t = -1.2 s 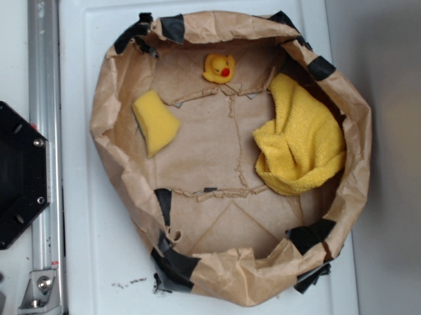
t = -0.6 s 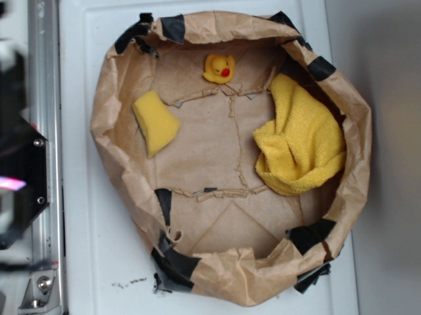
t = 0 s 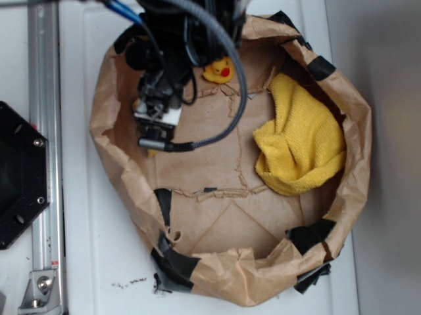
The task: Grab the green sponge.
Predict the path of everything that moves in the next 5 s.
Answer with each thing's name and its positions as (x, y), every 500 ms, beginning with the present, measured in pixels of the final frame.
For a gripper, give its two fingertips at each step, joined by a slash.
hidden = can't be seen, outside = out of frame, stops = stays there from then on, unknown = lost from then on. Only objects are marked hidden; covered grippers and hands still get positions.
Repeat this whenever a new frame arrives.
yellow-green sponge: (155, 123) (155, 123) (156, 123) (160, 121) (174, 115) (190, 109) (210, 105) hidden hidden (224, 122) (225, 117)
yellow rubber duck: (219, 68) hidden hidden (219, 68) hidden hidden hidden hidden hidden (235, 61) (235, 61)
black robot gripper: (139, 56)/(201, 62) (157, 110)/(214, 123) (149, 114)/(201, 125) (144, 118)/(190, 126) (163, 113)/(202, 122) (183, 107)/(216, 117) (210, 100)/(237, 112) (209, 108)/(241, 122) (190, 112)/(233, 128) (161, 118)/(213, 133) (170, 113)/(220, 130)

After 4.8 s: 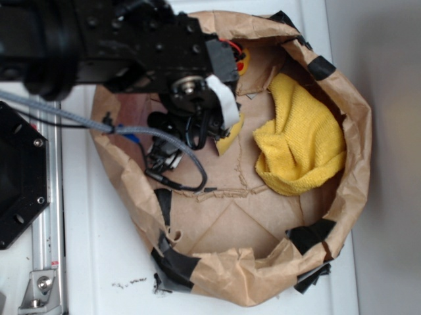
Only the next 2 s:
yellow-green sponge: (224, 122) (227, 113) (230, 111) (229, 112) hidden
black robot gripper: (158, 119)/(210, 135) (185, 106)/(231, 124) (201, 105)/(233, 121) (205, 105)/(236, 122) (232, 114)/(263, 130)

